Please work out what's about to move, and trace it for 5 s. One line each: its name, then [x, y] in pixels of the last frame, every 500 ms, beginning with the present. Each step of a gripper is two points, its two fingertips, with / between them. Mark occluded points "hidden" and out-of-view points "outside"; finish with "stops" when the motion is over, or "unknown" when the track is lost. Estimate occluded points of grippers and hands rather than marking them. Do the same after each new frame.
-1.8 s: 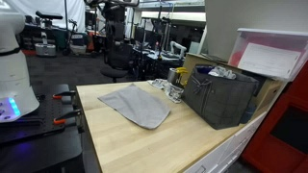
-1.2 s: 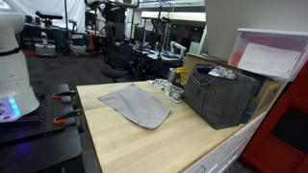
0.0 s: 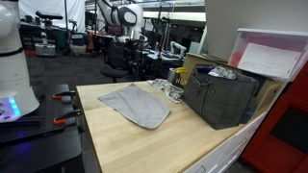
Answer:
gripper: [134, 68]/[127, 65] [136, 72]/[129, 70] [139, 75]/[132, 73] [139, 85]/[133, 82] [136, 83]/[131, 80] [136, 88]/[132, 85] [137, 83]/[136, 83] [134, 80]/[133, 80] [131, 82]/[128, 80] [133, 85]/[129, 83] [131, 86]/[130, 85]

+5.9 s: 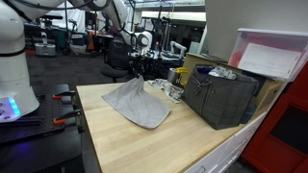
grey towel: [137, 103] [139, 104] [141, 105] [142, 106] [143, 109] [144, 111] stops
gripper: [138, 78]/[138, 78] [143, 77]/[143, 77] [150, 82]/[150, 82] [157, 85]/[157, 85] [166, 85]/[165, 85] [169, 81]/[165, 83] [163, 76]/[155, 78] [140, 83]/[134, 81] [130, 93]/[125, 90] [130, 100]/[125, 97] [128, 99]/[124, 96]

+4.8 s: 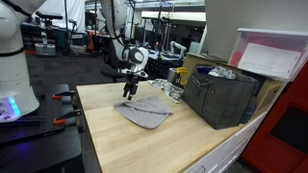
gripper: [129, 100]/[125, 97] [125, 100]/[121, 97] [124, 99]/[123, 97] [127, 100]/[123, 97] [126, 104]/[122, 101] [126, 103]/[125, 102] [131, 96]/[131, 96] [136, 90]/[136, 90] [128, 102]/[128, 102] [130, 108]/[130, 108] [134, 112]/[134, 112]

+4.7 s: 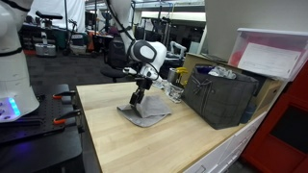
gripper: [133, 110]/[133, 110] [134, 113]/[134, 113] [137, 107]/[142, 106] [146, 90]/[150, 87] [149, 88]/[151, 83] [149, 91]/[151, 86] [157, 102]/[160, 97] [163, 109]/[165, 103] [166, 112]/[167, 109] [166, 111]/[166, 111] [168, 109]/[168, 109]

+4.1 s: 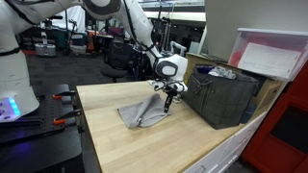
grey towel: [145, 112] [145, 112] [145, 112] [145, 112] [145, 113] [146, 113] [150, 113] stops
gripper: [166, 112]/[167, 110] [166, 111]/[166, 110] [169, 108]/[169, 108] [166, 110]/[167, 107] [165, 112]/[165, 111] [167, 111]/[167, 110] [172, 105]/[172, 105] [174, 104]/[174, 104] [171, 107]/[171, 105] [169, 109]/[169, 109] [171, 108]/[171, 108]

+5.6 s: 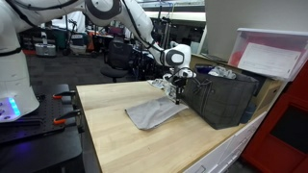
grey towel: [154, 112] [156, 113] [156, 114] [156, 114] [155, 114] [153, 116] [150, 117] [147, 119] [146, 120] stops
gripper: [177, 104]/[177, 104] [181, 98]/[181, 97] [178, 102]/[178, 99] [163, 113]/[168, 107] [146, 123]/[156, 116] [138, 123]/[149, 116] [132, 125]/[143, 117] [131, 127]/[140, 120] [133, 131]/[142, 124] [149, 105]/[157, 99] [152, 106]/[159, 101]

